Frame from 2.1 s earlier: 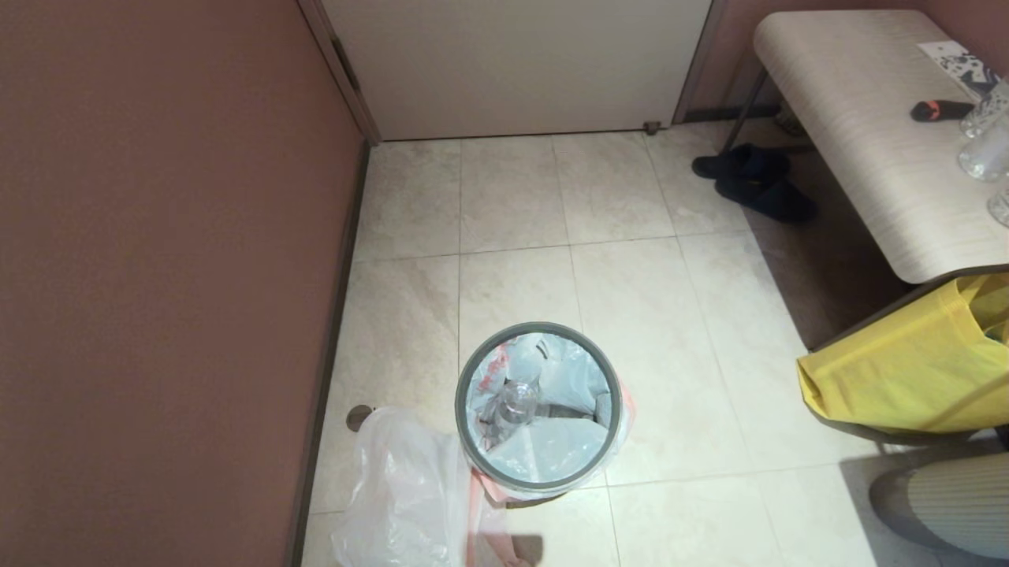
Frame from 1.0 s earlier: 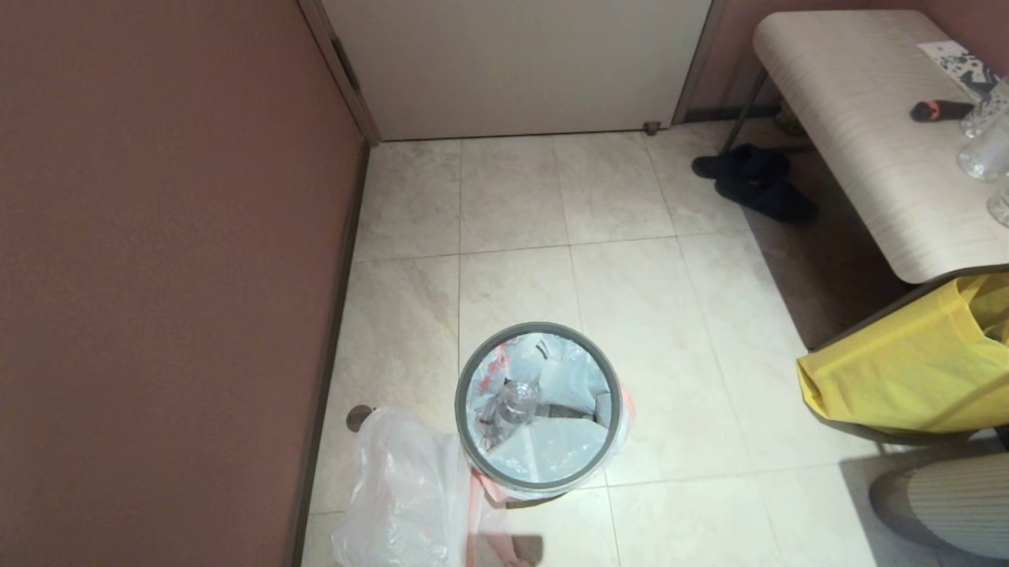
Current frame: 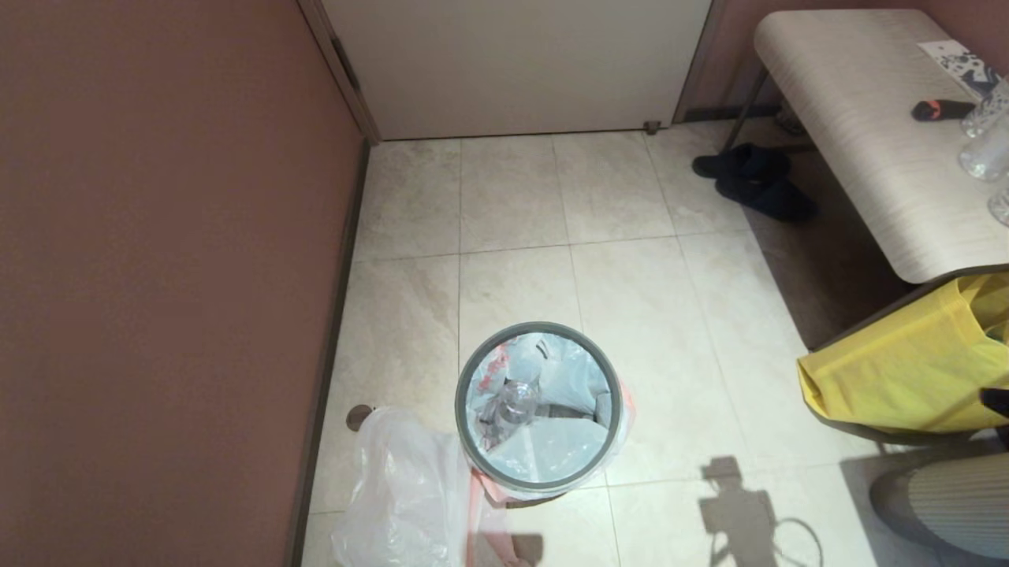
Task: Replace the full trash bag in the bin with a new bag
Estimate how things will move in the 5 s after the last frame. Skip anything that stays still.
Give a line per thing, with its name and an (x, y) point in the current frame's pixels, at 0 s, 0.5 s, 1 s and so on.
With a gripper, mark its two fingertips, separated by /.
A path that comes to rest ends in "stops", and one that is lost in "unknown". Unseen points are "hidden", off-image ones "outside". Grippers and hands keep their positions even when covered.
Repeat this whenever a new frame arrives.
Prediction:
gray bin ring: (538, 406) (538, 406) (538, 406) (540, 422) (543, 438) (546, 449) (548, 441) (572, 423) (673, 365) (693, 372) (701, 389)
black trash bin: (538, 413) (538, 413) (538, 413) (539, 426) (541, 440) (541, 448) (538, 438) stops
full trash bag: (541, 413) (541, 413) (541, 413) (541, 427) (542, 441) (542, 449) (539, 438) stops
robot's right gripper: (987, 389)/(989, 389) (746, 368)/(747, 367) (637, 387)/(658, 377) (600, 405)/(642, 384) (601, 401)/(631, 386) (616, 395)/(622, 392) (621, 388)/(627, 385) (643, 385)/(650, 383) (759, 351)/(767, 351) (814, 335)/(822, 337) (793, 370)/(800, 371)

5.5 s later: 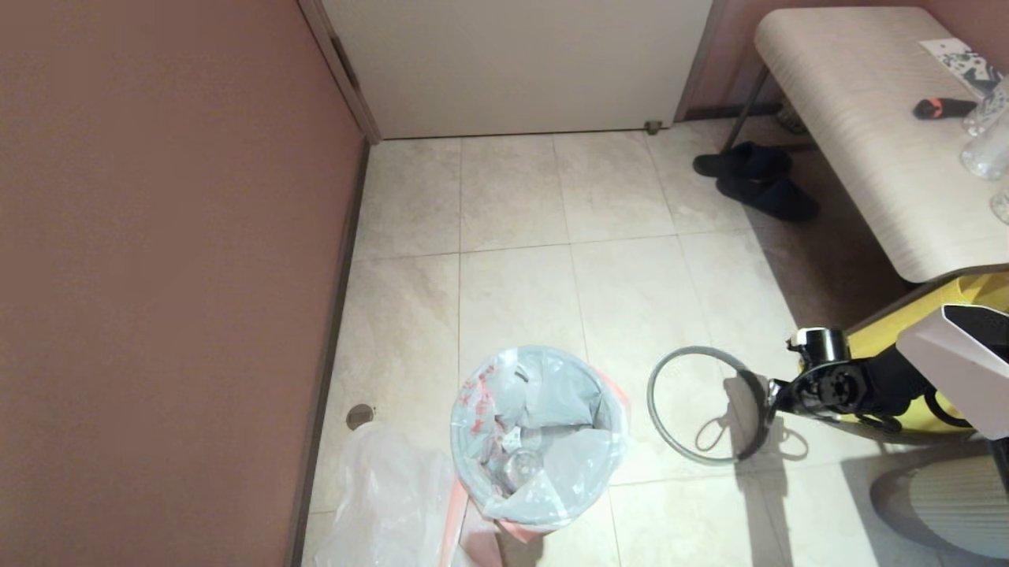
robot's right gripper: (778, 398)/(800, 403) (791, 403)/(843, 414) (835, 443)/(858, 447) (773, 442)/(775, 442) (694, 435)/(703, 434) (623, 436)/(655, 432) (597, 436)/(630, 432) (616, 423)/(649, 421) (598, 423)/(626, 427) (594, 418)/(619, 427) (600, 415)/(623, 426)

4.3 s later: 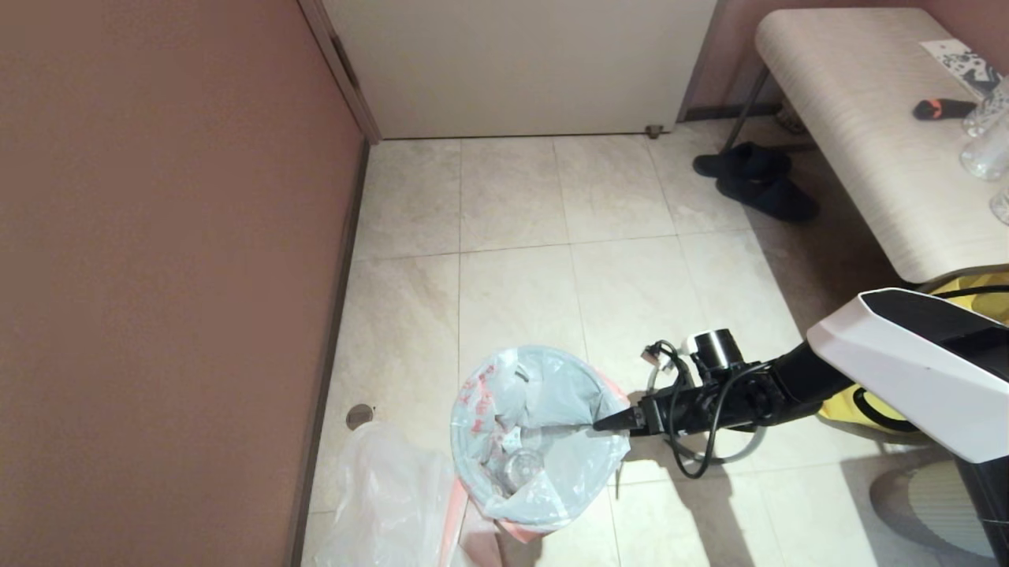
black trash bin: (538, 438) (538, 438) (538, 438) (538, 438) (538, 438) (538, 438) (538, 436) (575, 426) (621, 414) stops
full trash bag: (539, 438) (539, 438) (539, 438) (539, 438) (539, 438) (539, 438) (538, 435) (560, 422) (587, 402) (587, 385) (622, 315)
robot's right gripper: (595, 426)/(622, 430) (596, 415)/(621, 425) (602, 412)/(624, 423) (602, 411)/(622, 422) (590, 419)/(609, 425) (595, 430)/(603, 433) (601, 423)/(602, 423) (604, 367)/(604, 368) (575, 299)/(575, 300) (591, 248)/(591, 250) (669, 119)/(668, 122)

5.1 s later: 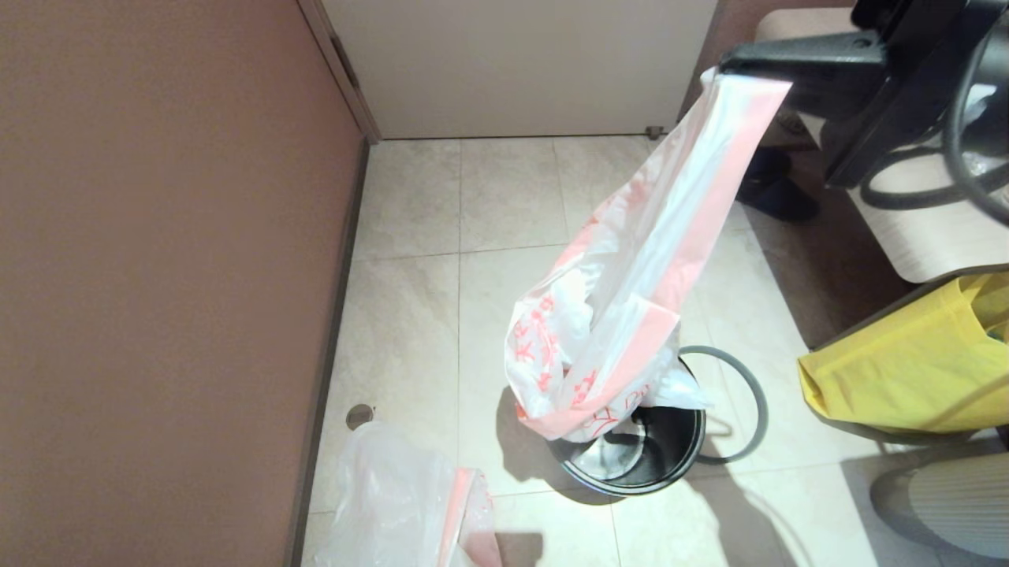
full trash bag: (634, 293) (695, 193) (725, 200) (744, 240) (740, 265) (737, 286) (733, 291) stops
robot's right gripper: (716, 57)/(714, 60) outside (840, 14)/(841, 15) (867, 98)/(868, 99) (862, 180)/(864, 180) (825, 248)/(826, 248) (813, 265)/(815, 265) (798, 269)/(836, 274) (823, 260)/(893, 275) (869, 330)/(897, 337) (901, 404)/(904, 404)

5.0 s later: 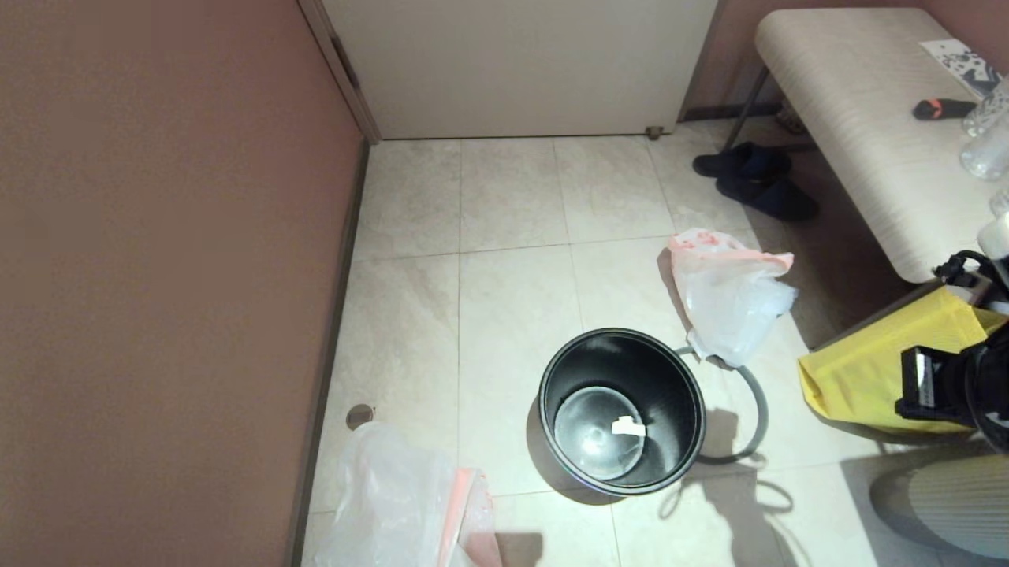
robot's left gripper: outside outside outside outside outside outside outside outside (284, 391)/(285, 391) (432, 428)/(433, 428) (423, 484)/(452, 489)
robot's right gripper: (901, 404)/(904, 404) (884, 507)/(886, 508) (757, 485)/(758, 486) (567, 474)/(568, 474) (481, 489)/(482, 489) (485, 524)/(486, 524) (536, 462)/(537, 461) (570, 436)/(571, 436) (582, 435)/(583, 435) (599, 434)/(600, 434) (598, 438)/(599, 438)

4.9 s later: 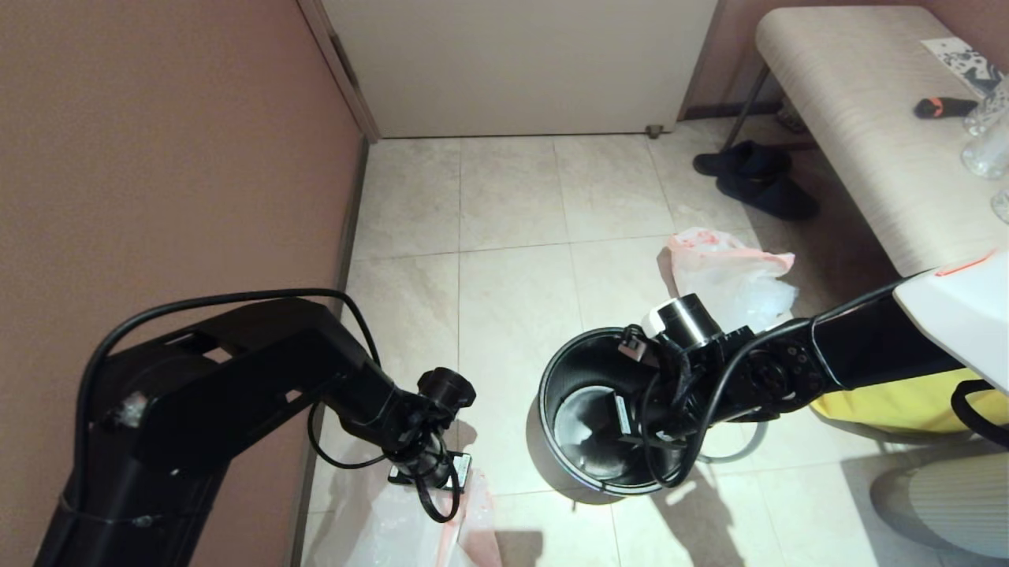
empty translucent trash bag: (402, 507) (402, 507) (402, 507) (402, 507) (402, 507) (402, 507) (403, 508) (417, 494) (444, 460) (465, 420) (464, 377)
robot's left gripper: (430, 479)/(450, 482) (412, 493)/(457, 504) (412, 502)/(461, 522) (433, 497)/(489, 516) (434, 488)/(489, 507) (430, 489)/(479, 517) (429, 503)/(459, 522) (442, 512)/(443, 512) (458, 456)/(459, 457) (457, 385)/(458, 385) (410, 346)/(412, 347)
robot's right gripper: (599, 436)/(600, 437) (596, 441)/(597, 441) (596, 441)/(597, 442) (598, 440)/(599, 440) (600, 439)/(601, 439) (600, 441)/(601, 442) (603, 444)/(604, 444) (603, 442)/(604, 442) (616, 429)/(617, 429) (659, 379)/(660, 380) (740, 330)/(741, 331)

